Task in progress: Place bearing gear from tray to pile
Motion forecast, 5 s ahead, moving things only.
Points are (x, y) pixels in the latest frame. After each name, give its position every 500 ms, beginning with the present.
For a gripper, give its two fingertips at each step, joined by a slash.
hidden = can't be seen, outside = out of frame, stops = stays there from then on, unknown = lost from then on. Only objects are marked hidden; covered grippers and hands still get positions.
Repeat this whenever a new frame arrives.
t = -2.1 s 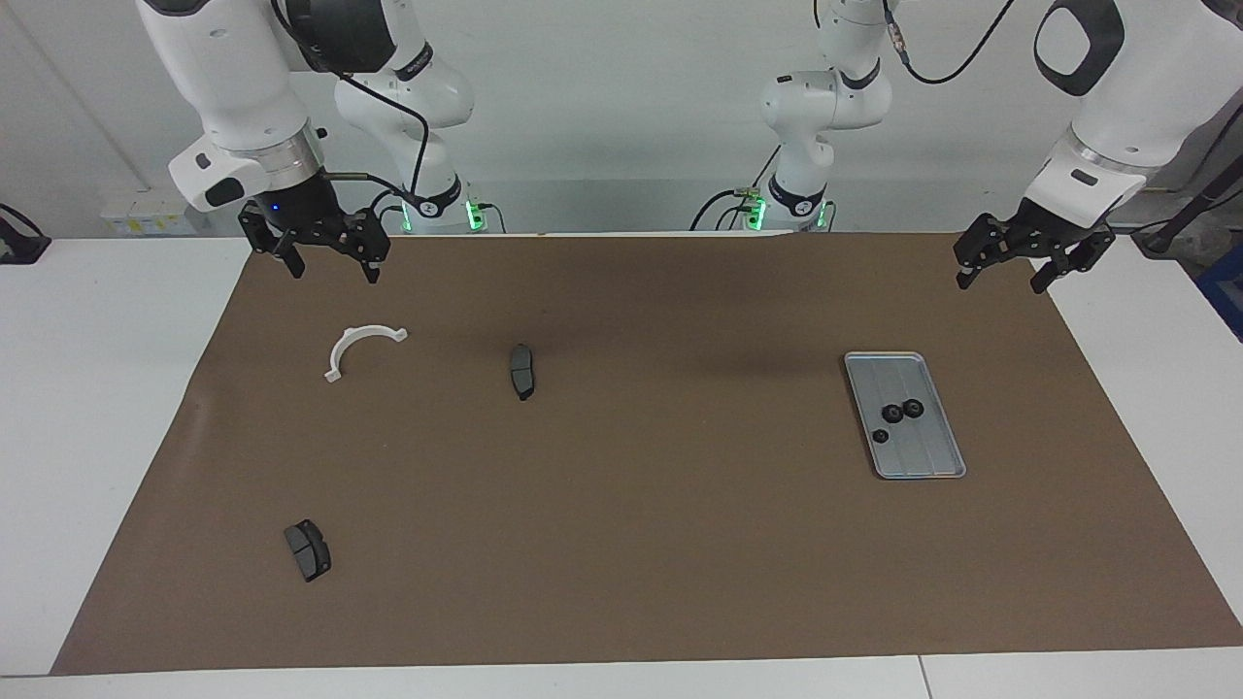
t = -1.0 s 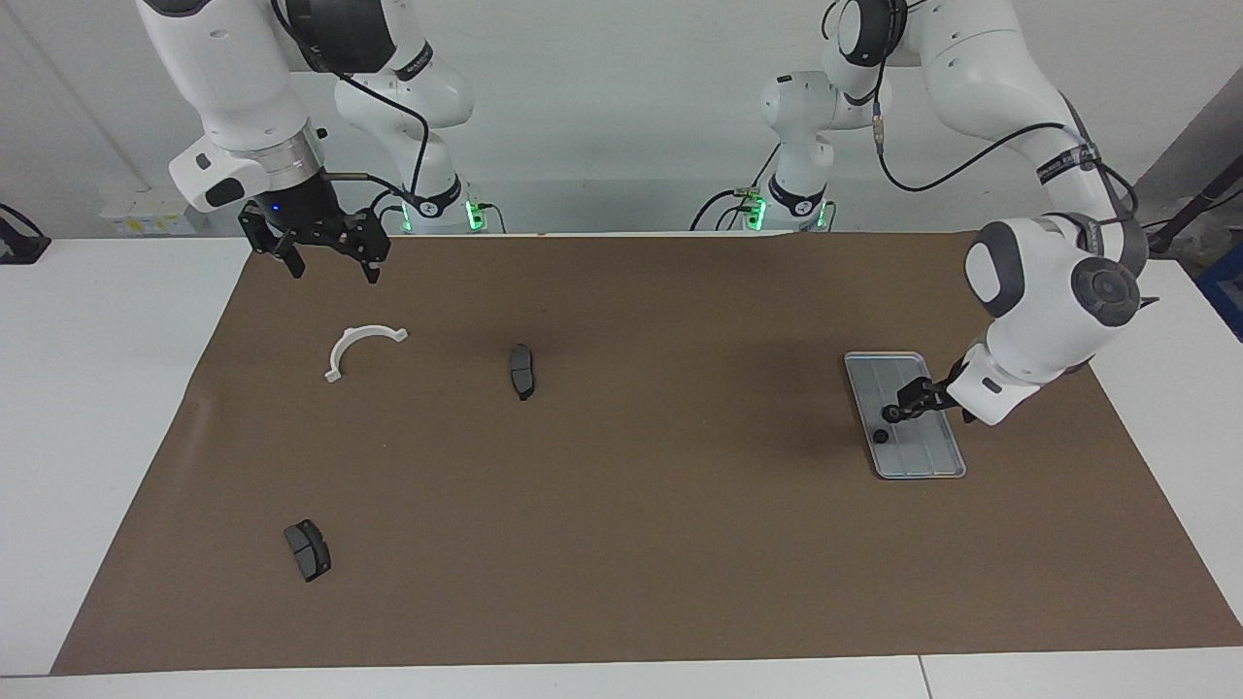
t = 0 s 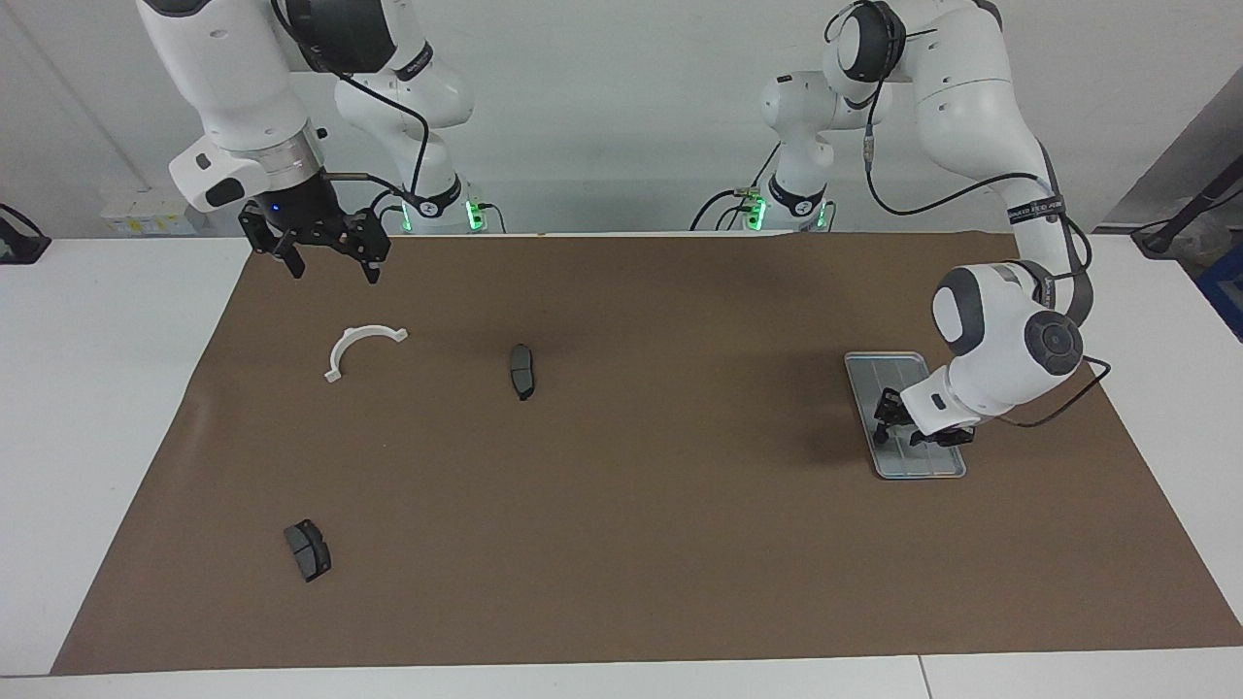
small black bearing gear: (880, 435) (880, 435) (880, 435) (880, 435) (880, 435) (882, 443) (811, 438) (723, 426) (675, 421) stops
robot's left gripper: (882, 428)/(913, 441) (880, 426)/(899, 434) (874, 425)/(892, 434) (875, 428)/(889, 435) (876, 428)/(888, 434) (886, 436)/(899, 442) (817, 438)/(830, 440) (696, 411)/(709, 410) (664, 418)/(678, 417) (667, 426)/(701, 422) (800, 443)/(831, 442)
robot's right gripper: (302, 273)/(371, 278) (302, 273)/(371, 278) (302, 273)/(371, 278) (302, 273)/(371, 278) (302, 273)/(371, 278) (302, 273)/(371, 278) (302, 272)/(372, 278) (301, 272)/(370, 278) (305, 282)/(373, 287) (345, 297)/(412, 299) (452, 348)/(515, 346)

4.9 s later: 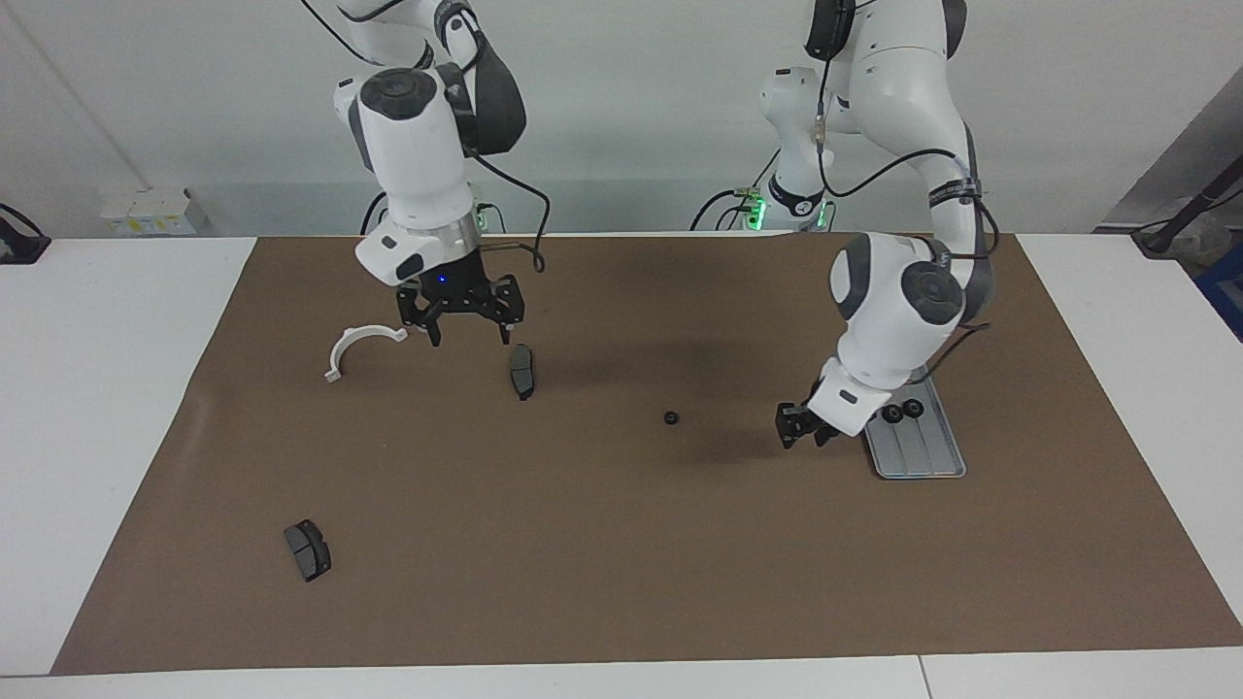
small black bearing gear: (670, 417) (670, 417) (670, 417) (670, 417) (670, 417) (670, 417) (670, 417) (670, 417) (629, 427) (525, 435) (433, 452)
black bearing gear: (891, 414) (891, 414) (891, 414) (891, 414) (891, 414) (891, 414) (891, 414) (891, 414) (884, 425) (825, 426) (714, 414)
robot's left gripper: (783, 444)/(814, 442) (878, 433)/(904, 439) (908, 428)/(929, 438) (895, 419)/(916, 431) (884, 402)/(911, 417) (878, 399)/(904, 414) (880, 401)/(900, 413) (883, 405)/(900, 414) (885, 419)/(903, 428) (815, 424)/(834, 428) (688, 401)/(707, 400)
robot's right gripper: (436, 340)/(500, 339) (542, 371)/(599, 372) (605, 388)/(659, 395) (639, 411)/(692, 421) (649, 412)/(695, 419) (654, 412)/(693, 417) (659, 417)/(690, 420) (667, 420)/(680, 422) (644, 428)/(658, 430) (505, 430)/(518, 432) (412, 449)/(426, 450)

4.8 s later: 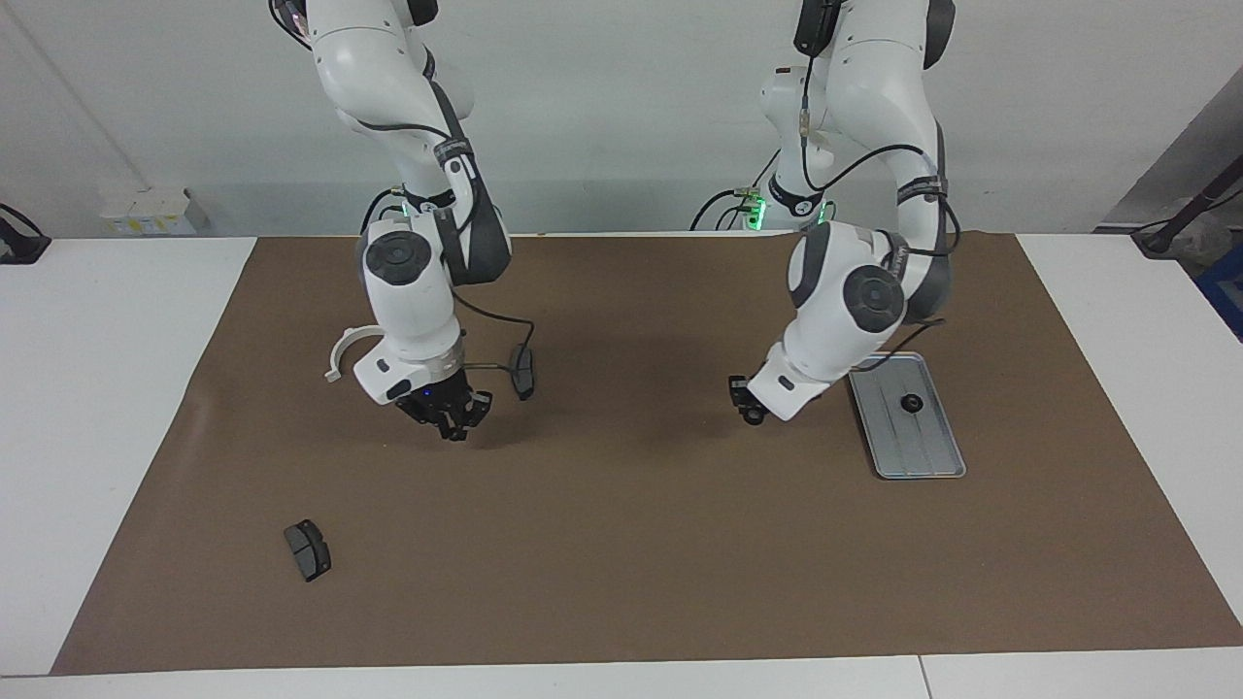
small black bearing gear: (454, 435) (402, 477) (410, 515) stops
black bearing gear: (752, 415) (657, 412) (656, 412) (656, 412) (656, 412) (656, 412) (656, 412) (656, 412) (656, 412) (658, 413) (612, 423)
robot's left gripper: (739, 409)/(758, 409) (645, 402)/(668, 399) (631, 415)/(671, 409) (759, 434)/(801, 428) (862, 421)/(905, 427) (906, 422)/(950, 435) (902, 415)/(942, 431) (899, 402)/(937, 419) (895, 396)/(927, 410) stops
robot's right gripper: (445, 436)/(459, 437) (394, 477)/(409, 478) (398, 514)/(414, 515) (391, 501)/(448, 504) (501, 455)/(557, 460) (609, 407)/(663, 414) (626, 411)/(677, 417) (632, 419)/(676, 423) (638, 417)/(673, 420) (651, 416)/(670, 418) (608, 429)/(629, 432)

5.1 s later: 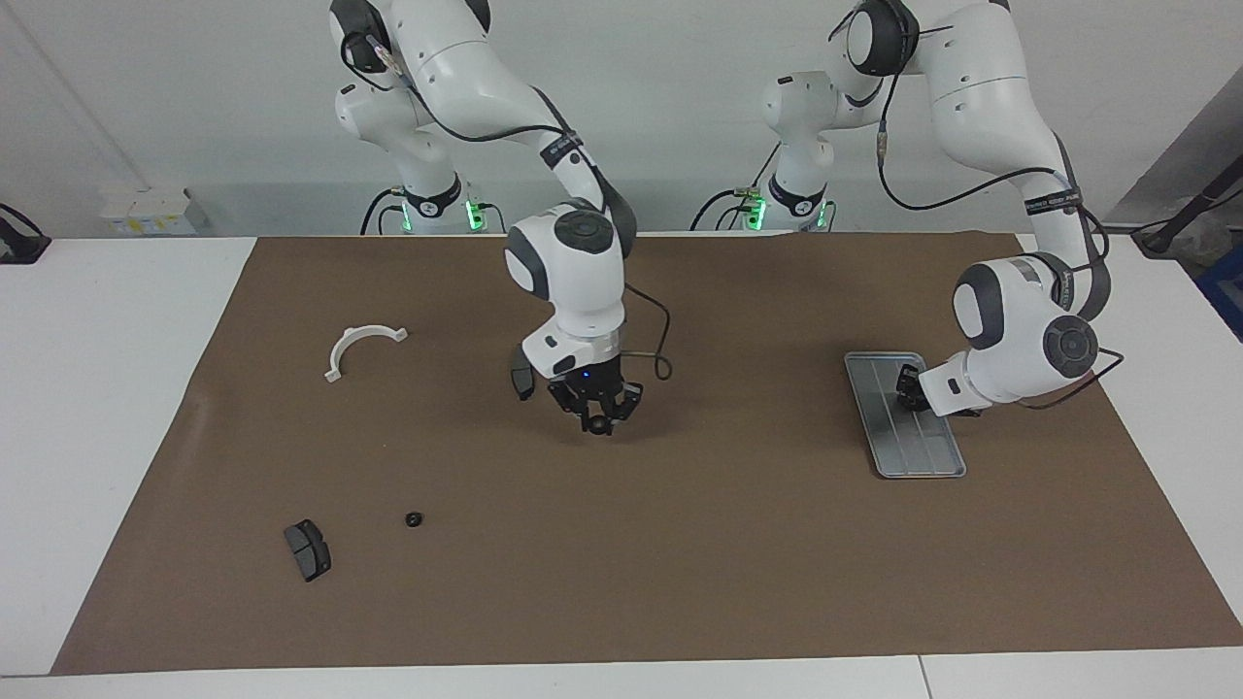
black bearing gear: (600, 425) (480, 417) (386, 417) (343, 413) stops
black bearing gear: (911, 402) (918, 407) (867, 418) (751, 409) (666, 414) (653, 424) stops
robot's left gripper: (903, 398)/(921, 406) (908, 401)/(926, 410) (872, 419)/(891, 423) (747, 410)/(767, 408) (649, 417)/(669, 413) (632, 426)/(679, 417) (715, 414)/(769, 402) (859, 320)/(920, 314) (927, 263)/(993, 260) (917, 258)/(982, 254) (909, 253)/(972, 250)
robot's right gripper: (587, 428)/(607, 431) (470, 418)/(490, 420) (373, 422)/(394, 422) (328, 416)/(348, 415) (314, 417)/(357, 415) (357, 417)/(416, 419) (479, 410)/(535, 416) (583, 420)/(637, 428) (624, 430)/(679, 438) (637, 423)/(685, 428) (639, 429)/(675, 433)

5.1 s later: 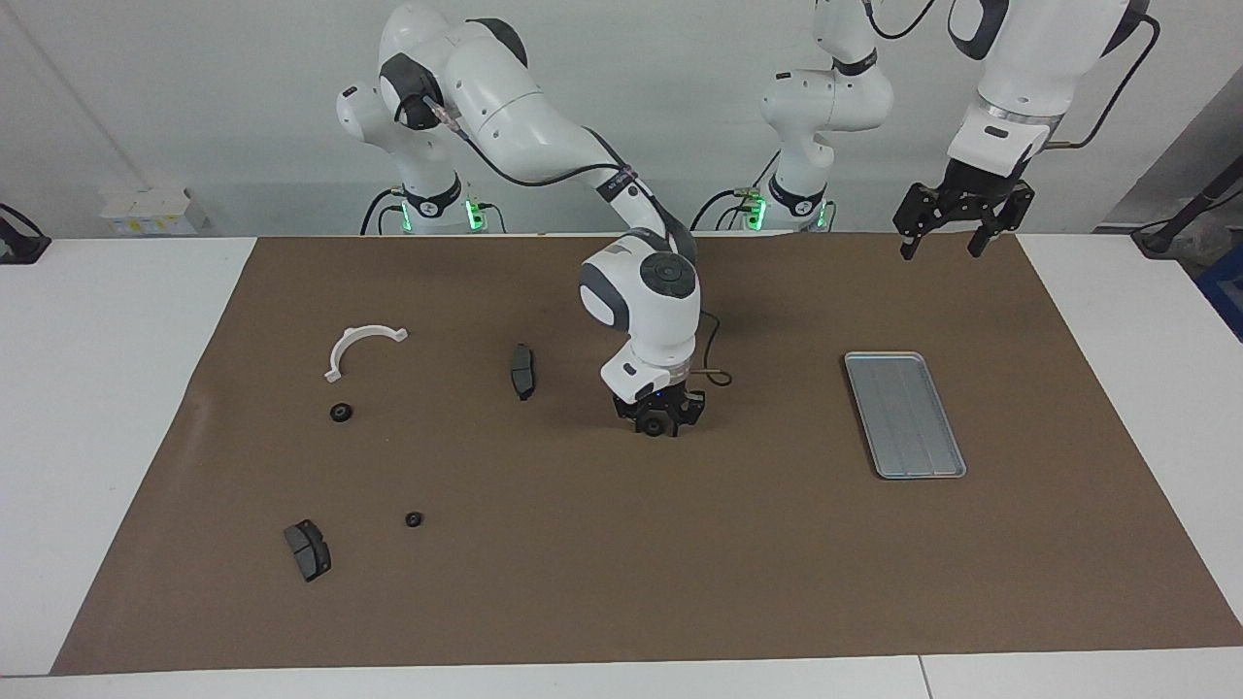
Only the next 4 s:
black bearing gear: (653, 425) (630, 425) (575, 414) (488, 389) (424, 387) (414, 388) stops
robot's left gripper: (910, 254)/(973, 251) (930, 270)/(995, 266) (942, 290)/(1010, 285) (942, 312)/(1009, 306) (916, 345)/(979, 339) (917, 350)/(981, 344) (924, 295)/(990, 290) (931, 275)/(998, 270) (929, 275)/(995, 271)
robot's right gripper: (639, 430)/(674, 433) (644, 433)/(663, 435) (562, 415)/(581, 419) (468, 383)/(487, 385) (409, 390)/(428, 390) (378, 387)/(431, 389) (329, 353)/(393, 357) (299, 291)/(371, 296) (315, 276)/(383, 281)

